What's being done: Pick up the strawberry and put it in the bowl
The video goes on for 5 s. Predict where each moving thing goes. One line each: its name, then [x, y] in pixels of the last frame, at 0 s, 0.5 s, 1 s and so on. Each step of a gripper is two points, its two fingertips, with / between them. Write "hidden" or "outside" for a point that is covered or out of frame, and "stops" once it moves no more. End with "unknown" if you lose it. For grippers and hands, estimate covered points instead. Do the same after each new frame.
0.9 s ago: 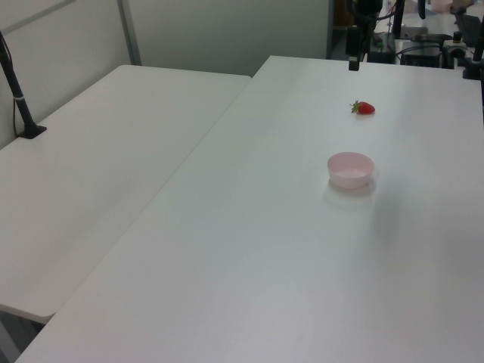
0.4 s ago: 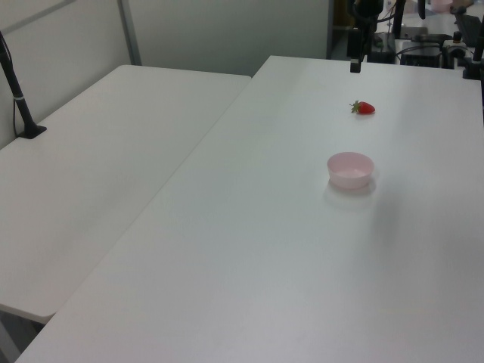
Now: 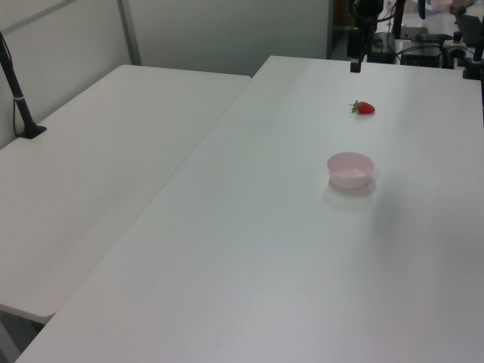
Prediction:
red strawberry: [364, 108] [364, 108] [364, 108] [364, 108] [364, 108] [364, 108] [364, 108] [364, 108] [364, 109] [354, 110] [348, 111]
gripper: [366, 56]/[356, 73] [367, 55]/[356, 72] [367, 54]/[357, 70] [368, 52]/[359, 69] [374, 45]/[369, 59] [381, 51]/[377, 64] [379, 71]/[374, 84] [372, 92]/[368, 105] [366, 103]/[363, 113] [356, 106]/[353, 113] [344, 104]/[343, 111]

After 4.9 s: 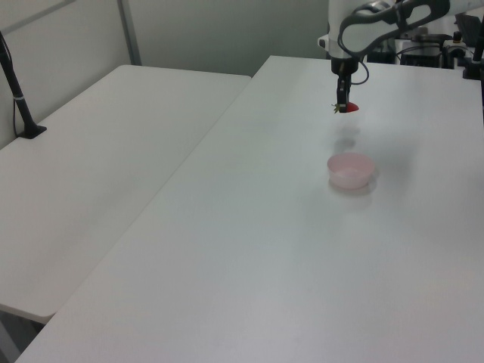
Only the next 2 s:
red strawberry: [346, 107] [355, 128] [358, 150] [351, 167] [350, 169]
gripper: [345, 106]/[344, 113] [352, 117]/[350, 126] [357, 143]/[353, 153] [354, 131]/[346, 151] [353, 100]/[343, 120]

